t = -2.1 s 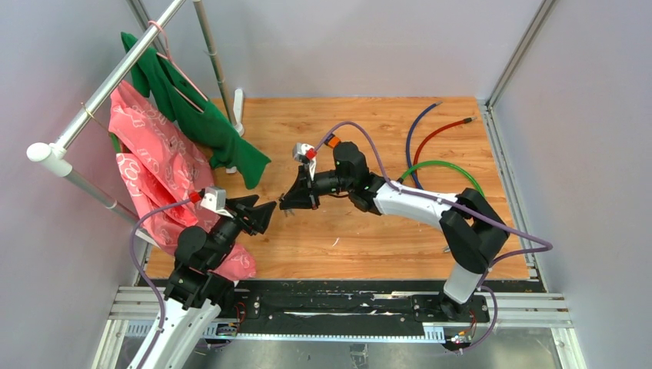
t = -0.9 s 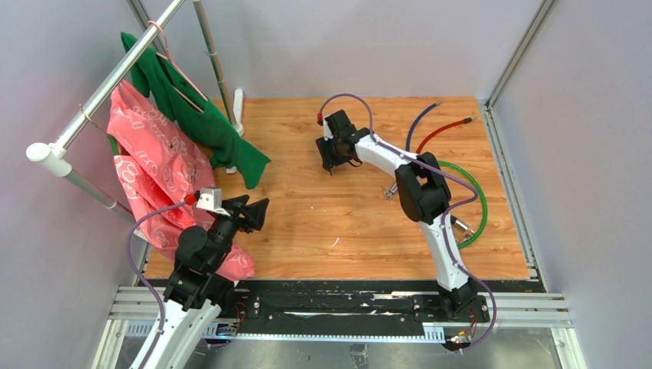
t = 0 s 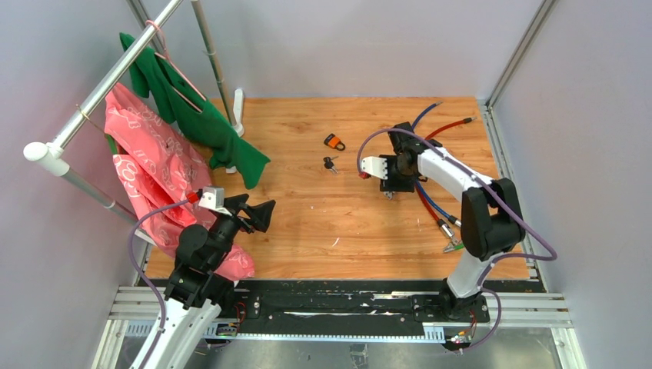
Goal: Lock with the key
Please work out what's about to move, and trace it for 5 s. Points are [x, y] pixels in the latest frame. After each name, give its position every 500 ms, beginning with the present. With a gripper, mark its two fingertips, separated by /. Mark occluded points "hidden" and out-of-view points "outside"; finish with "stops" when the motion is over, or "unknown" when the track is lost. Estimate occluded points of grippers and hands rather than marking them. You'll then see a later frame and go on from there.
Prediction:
green cable lock: [442, 202] [442, 202] [430, 221] [395, 205] [363, 190] [351, 184] [338, 178] [332, 175] [329, 195] stops
small silver keys: [388, 194] [388, 194] [371, 185] [371, 163] [371, 143] [370, 134] [369, 126] [372, 127] [376, 134] [378, 136] [378, 139]
pink patterned garment: [166, 180] [166, 180] [166, 180] [166, 180] [166, 181] [166, 184] [166, 187] [165, 189] [159, 176] [158, 170] [157, 171]
robot's left gripper: [248, 194]/[273, 199] [249, 193]/[274, 199] [250, 192]/[275, 199] [252, 193]/[276, 199] [261, 193]/[282, 204] [273, 191]/[287, 216] [281, 207]/[288, 233] [263, 188]/[283, 201] [254, 210]/[276, 203] [256, 224]/[275, 212] [255, 217]/[277, 207]
robot's right gripper: [401, 190]/[400, 172] [401, 190]/[398, 177] [400, 182]/[400, 181] [413, 142]/[413, 141] [386, 145]/[386, 144] [342, 180]/[341, 178] [349, 148]/[350, 147] [378, 143]/[379, 143] [380, 146]/[382, 146] [379, 155]/[380, 155] [380, 157]/[381, 156]

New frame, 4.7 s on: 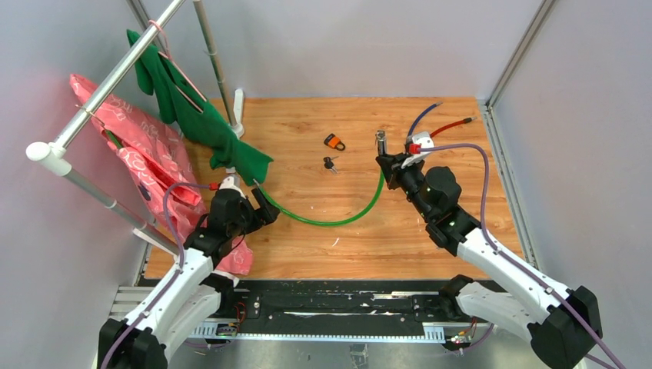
green cable lock: [328, 191] [329, 192] [330, 202] [325, 214] [321, 228] [322, 248] [324, 249] [328, 249] [328, 249] [330, 246] [333, 243]
small silver keys: [379, 136] [377, 141] [380, 147] [368, 156] [323, 171] [329, 200] hidden hidden [364, 203] [372, 204] [381, 206]
pink patterned garment: [158, 169] [156, 171] [156, 171] [158, 173] [163, 186] stops
robot's left gripper: [256, 219]/[278, 209] [256, 214]/[278, 204] [255, 211]/[271, 206] [271, 206]/[271, 206] [293, 201]/[293, 202] [288, 216]/[288, 217] [280, 216]/[281, 216] [279, 215]/[280, 215] [279, 215]/[280, 215] [278, 215]/[279, 215] [270, 204]/[286, 208]
robot's right gripper: [381, 155]/[382, 154] [380, 160]/[381, 159] [383, 168]/[384, 168] [373, 177]/[374, 176] [336, 189]/[336, 188] [343, 216]/[346, 214] [341, 215]/[358, 205] [295, 237]/[304, 216] [275, 245]/[283, 230] [272, 244]/[272, 244] [279, 224]/[279, 224]

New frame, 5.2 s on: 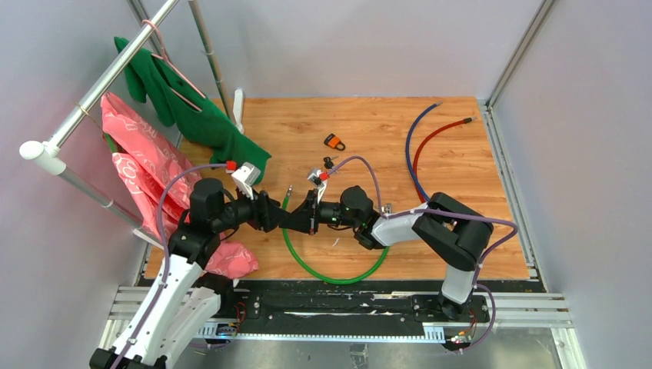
small silver keys: [385, 207] [382, 206] [378, 205] [375, 204] [373, 203] [367, 197] hidden hidden hidden hidden hidden
robot's left gripper: [278, 205]/[290, 212] [289, 208]/[290, 209] [285, 210]/[286, 210] [285, 210]/[286, 210] [285, 210]/[286, 210] [290, 219]/[291, 219] [306, 234]/[307, 234] [309, 229]/[309, 229] [306, 224]/[307, 224] stops
robot's right gripper: [280, 222]/[280, 222] [280, 223]/[280, 222] [296, 214]/[304, 203] [380, 214]/[396, 211] [377, 231]/[388, 229] [377, 220]/[377, 220] [345, 196]/[345, 196] [323, 198]/[323, 198] stops

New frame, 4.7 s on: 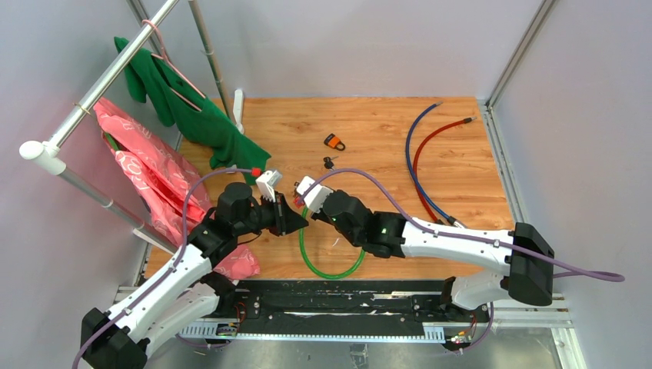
green cable lock: [332, 240] [331, 240] [329, 240] [324, 245] [320, 249] [321, 247] [322, 246] [321, 245] [318, 230] [320, 222] [322, 224]
robot's left gripper: [308, 221]/[308, 221] [307, 221]/[307, 221] [305, 224]/[305, 224] [299, 228]/[299, 228] [294, 233]/[294, 233] [295, 230]/[296, 230] [298, 227]/[298, 227] [298, 227]/[298, 227] [298, 217]/[298, 217] [296, 206]/[297, 206] [301, 211]/[301, 211]
robot's right gripper: [325, 195]/[325, 195] [323, 199]/[323, 199] [319, 205]/[319, 205] [312, 217]/[312, 215] [309, 228]/[311, 219] [304, 238]/[308, 216] [307, 214]/[311, 200] [308, 222]/[309, 220] [310, 215]/[310, 211] [306, 203]/[307, 197] [309, 206]/[310, 201]

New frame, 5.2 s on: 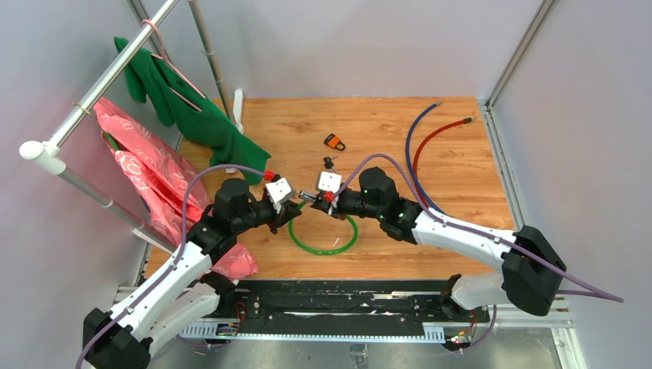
small silver keys: [297, 194] [300, 199] [300, 206] [298, 208] [294, 208] [293, 208] [293, 208] [295, 209] [297, 209] stops
robot's left gripper: [302, 210]/[302, 211] [306, 208]/[306, 209] [304, 213]/[305, 216] [293, 211]/[297, 229] [274, 195]/[278, 219] [289, 203]/[289, 223] [292, 199]/[293, 210] [293, 207]/[293, 207] [295, 211]/[295, 211] stops

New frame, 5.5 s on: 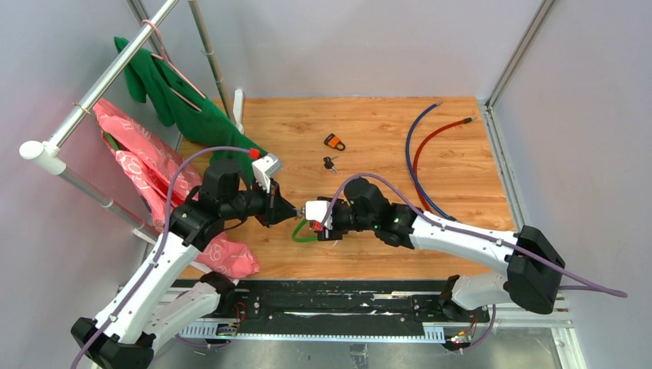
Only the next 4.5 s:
green cable lock: [325, 223] [334, 218] [335, 218] [339, 218] [343, 216] [342, 214] [337, 214] stops
small silver keys: [298, 212] [297, 215] [297, 218] [308, 223] [309, 211] [308, 199] [308, 194] [309, 189] stops
robot's left gripper: [296, 211]/[296, 211] [296, 216]/[296, 216] [296, 220]/[296, 220] [305, 222]/[305, 222] [288, 202]/[300, 218] [299, 204]/[307, 225] [309, 206]/[312, 217] [311, 213]/[311, 213] stops
robot's right gripper: [314, 230]/[314, 211] [305, 233]/[303, 213] [305, 224]/[304, 217] [313, 226]/[313, 219] [318, 213]/[318, 206] [315, 201]/[316, 194] [312, 203]/[313, 196] [312, 210]/[314, 189] [327, 205]/[327, 199] [330, 203]/[331, 199]

